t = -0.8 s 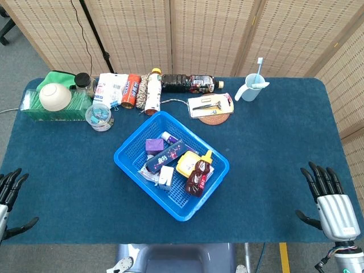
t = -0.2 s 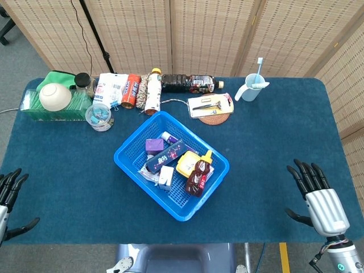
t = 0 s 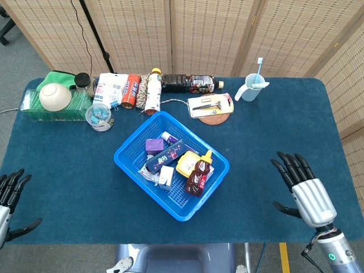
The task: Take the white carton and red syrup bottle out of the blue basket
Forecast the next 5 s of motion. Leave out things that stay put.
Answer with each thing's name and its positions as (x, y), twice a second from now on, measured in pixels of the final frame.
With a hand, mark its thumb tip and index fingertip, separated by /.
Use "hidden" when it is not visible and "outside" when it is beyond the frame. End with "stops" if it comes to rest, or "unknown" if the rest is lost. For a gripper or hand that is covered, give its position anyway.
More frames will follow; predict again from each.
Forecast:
white carton: (166, 177) (166, 177) (166, 177) (166, 177) (166, 177) (167, 177) (164, 175) (199, 135) (233, 123) (245, 131) (245, 134)
left robot hand: (42, 219)/(31, 175) (46, 214)/(36, 171) (45, 212)/(35, 168) (45, 212)/(35, 168) (42, 211)/(30, 167) (41, 211)/(29, 167) (42, 212)/(30, 167) (43, 213)/(31, 168) (44, 213)/(33, 169) stops
right robot hand: (273, 202)/(271, 160) (222, 200)/(202, 158) (185, 200)/(163, 160) (167, 200)/(146, 162) (168, 193)/(148, 157) (166, 189)/(158, 173) (161, 186)/(155, 170) (199, 147)/(193, 129) (231, 133)/(227, 116) (244, 146)/(238, 118) (239, 150)/(228, 111)

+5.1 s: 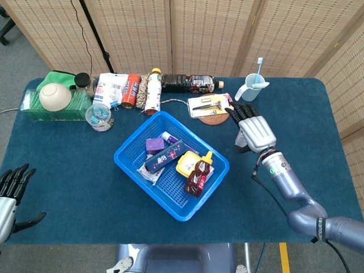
red syrup bottle with yellow cap: (199, 175) (199, 175) (199, 175) (199, 175) (198, 176) (197, 178) (195, 176) (208, 149) (253, 143) (267, 153) (266, 159)
right robot hand: (237, 149)/(225, 109) (219, 179)/(197, 141) (205, 194)/(178, 162) (200, 193)/(177, 165) (198, 189)/(183, 167) (198, 190)/(183, 170) (195, 186)/(180, 167) (206, 161)/(197, 140) (251, 152)/(246, 133) (269, 161)/(262, 140) (272, 173)/(262, 139)

